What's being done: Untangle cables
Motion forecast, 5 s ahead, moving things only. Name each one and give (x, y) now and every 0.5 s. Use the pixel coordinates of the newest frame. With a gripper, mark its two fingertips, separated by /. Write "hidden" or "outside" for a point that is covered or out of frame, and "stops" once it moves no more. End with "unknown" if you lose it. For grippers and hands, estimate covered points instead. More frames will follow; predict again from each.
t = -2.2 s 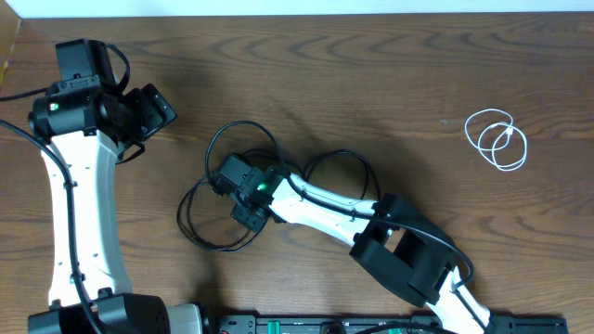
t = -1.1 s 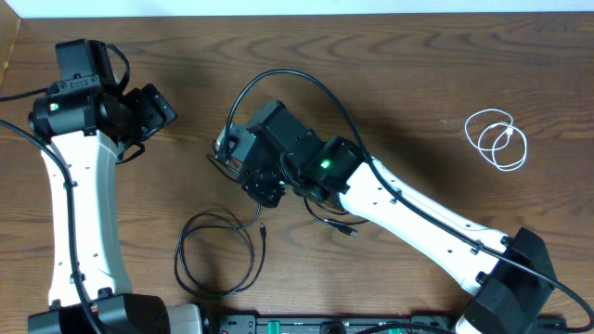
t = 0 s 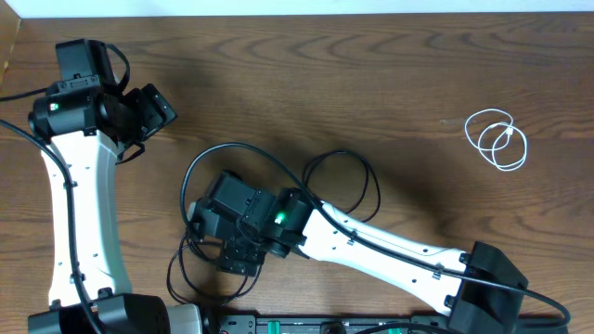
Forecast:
long black cable: (214, 262) (214, 262) (214, 262) (212, 263) (212, 265) (229, 239) (235, 226) (233, 227) (236, 233) (245, 247) (239, 234)
robot's right gripper: (224, 262)/(233, 217) (222, 257)/(231, 220) (223, 266)/(232, 227) (225, 268)/(229, 233) (222, 274)/(222, 274) (239, 224)/(239, 224) (236, 233)/(244, 202) (226, 235)/(237, 203) (231, 223)/(231, 223) (240, 225)/(240, 225) (229, 199)/(229, 199)

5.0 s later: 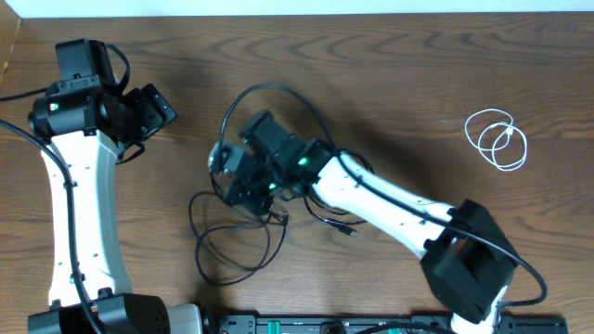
long black cable: (239, 234) (244, 144) (331, 81) (413, 114) (446, 147) (489, 153) stops
white cable: (497, 140) (497, 140) (497, 140) (499, 141) (508, 148) (526, 154) stops
robot's right gripper: (229, 199)/(229, 199) (243, 101)/(243, 101) (364, 35)/(364, 35) (433, 92)/(433, 92) (477, 135)/(477, 135) (532, 145)/(533, 146) (492, 112)/(512, 130) (408, 133)/(443, 143) (326, 151)/(359, 146) (282, 172)/(317, 163) (303, 171)/(332, 170)

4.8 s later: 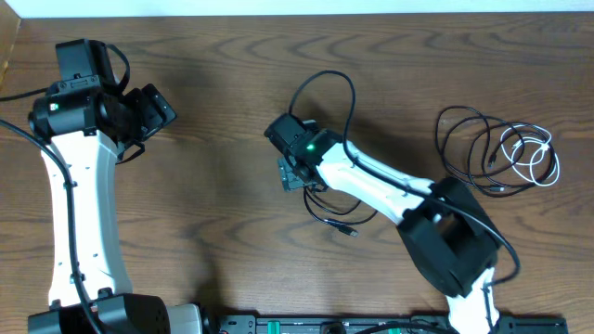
short black cable: (341, 189) (345, 191) (340, 188) (331, 182) (329, 181) (327, 182) (323, 184) (314, 180) (283, 148) (428, 146) (490, 136)
robot's right gripper: (294, 175)/(327, 170) (314, 165)/(329, 166) (304, 175)/(304, 175) (276, 204)/(290, 193) (280, 202)/(289, 196) (276, 199)/(286, 193) (280, 196)/(281, 195) (275, 183)/(275, 183) (319, 127)/(319, 127) (446, 94)/(446, 94) (557, 95)/(557, 95)

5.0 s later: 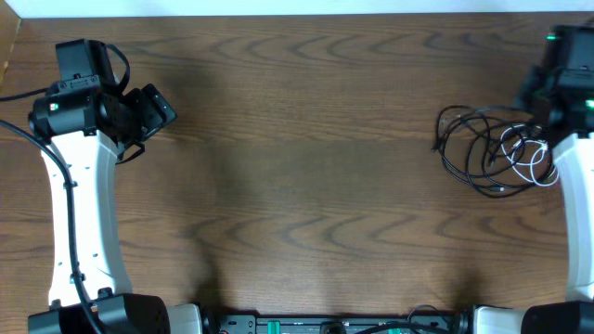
short black cable: (490, 136) (508, 173) (510, 180) stops
robot's right gripper: (557, 95)/(557, 95) (545, 114)/(551, 118) (496, 128)/(540, 155) (477, 155)/(520, 180) (477, 154)/(520, 180) (477, 154)/(520, 180) (488, 143)/(532, 171) (480, 131)/(530, 155) (466, 157)/(520, 176) (461, 197)/(515, 215) (466, 233)/(516, 250)

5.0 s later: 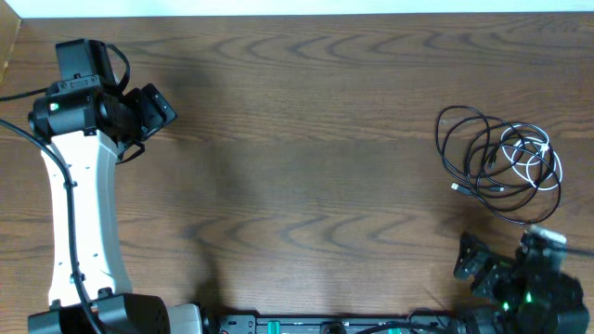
robot's right gripper: (466, 233)/(516, 250) (470, 232)/(518, 247) (479, 178)/(525, 186) (465, 175)/(509, 184) (455, 179)/(497, 188) (453, 180)/(495, 190) (438, 185)/(482, 187) (431, 191)/(483, 182) (447, 187)/(501, 184) stops

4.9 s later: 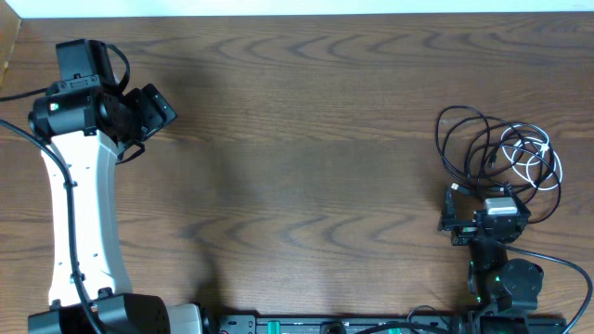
robot's left gripper: (126, 140)/(165, 112) (139, 158)/(178, 132) (144, 169)/(182, 143) (141, 123)/(180, 99) (149, 183)/(188, 163) (140, 191)/(181, 175) (137, 185)/(178, 173) (153, 197)/(193, 184) (172, 191)/(216, 188) stops

